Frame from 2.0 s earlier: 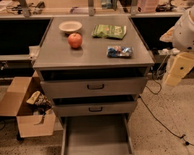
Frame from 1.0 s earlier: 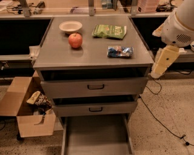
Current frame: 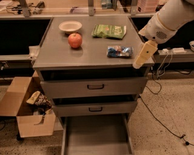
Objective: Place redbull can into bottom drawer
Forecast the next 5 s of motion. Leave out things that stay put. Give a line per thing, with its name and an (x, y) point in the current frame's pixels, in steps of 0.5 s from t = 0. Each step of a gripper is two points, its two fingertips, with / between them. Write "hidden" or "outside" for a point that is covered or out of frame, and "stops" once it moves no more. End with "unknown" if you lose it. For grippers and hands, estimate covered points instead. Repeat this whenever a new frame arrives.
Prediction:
crushed Red Bull can: (120, 52) (120, 52) (120, 52) (120, 52) (120, 52) (120, 51) (121, 49) (126, 49) (128, 57) (128, 71) (128, 84)
robot gripper with yellow fingers: (136, 67)/(135, 59) (134, 63)/(133, 56) (129, 60)/(129, 53) (124, 59)/(124, 52) (120, 61)/(120, 52) (118, 57)/(118, 50) (119, 56)/(119, 50) (124, 55)/(124, 48) (126, 64)/(125, 56) (126, 77)/(125, 69) (127, 91)/(125, 82)

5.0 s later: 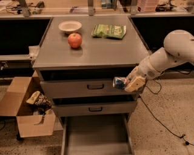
crushed Red Bull can: (128, 84) (128, 85) (125, 100) (122, 115) (122, 118) (120, 134) (118, 143) (117, 143) (113, 143) (109, 143) (105, 142)
robot gripper with yellow fingers: (127, 91)/(125, 82) (127, 91)/(125, 83) (124, 106)/(123, 97) (121, 121)/(120, 113) (121, 124)/(120, 115) (119, 139)/(118, 131) (118, 147)/(116, 140) (117, 148)/(116, 140) (113, 148)/(112, 140) (109, 147)/(108, 139) (105, 146)/(104, 139)

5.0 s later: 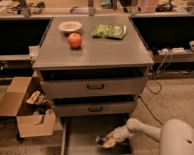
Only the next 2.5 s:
crushed Red Bull can: (105, 142) (102, 142) (100, 141) (100, 140) (100, 141) (102, 142)
robot gripper with yellow fingers: (105, 146)/(104, 139) (101, 146)/(101, 139) (99, 146)/(99, 139) (99, 144)/(99, 137) (100, 144)/(102, 133) (101, 145)/(105, 130)

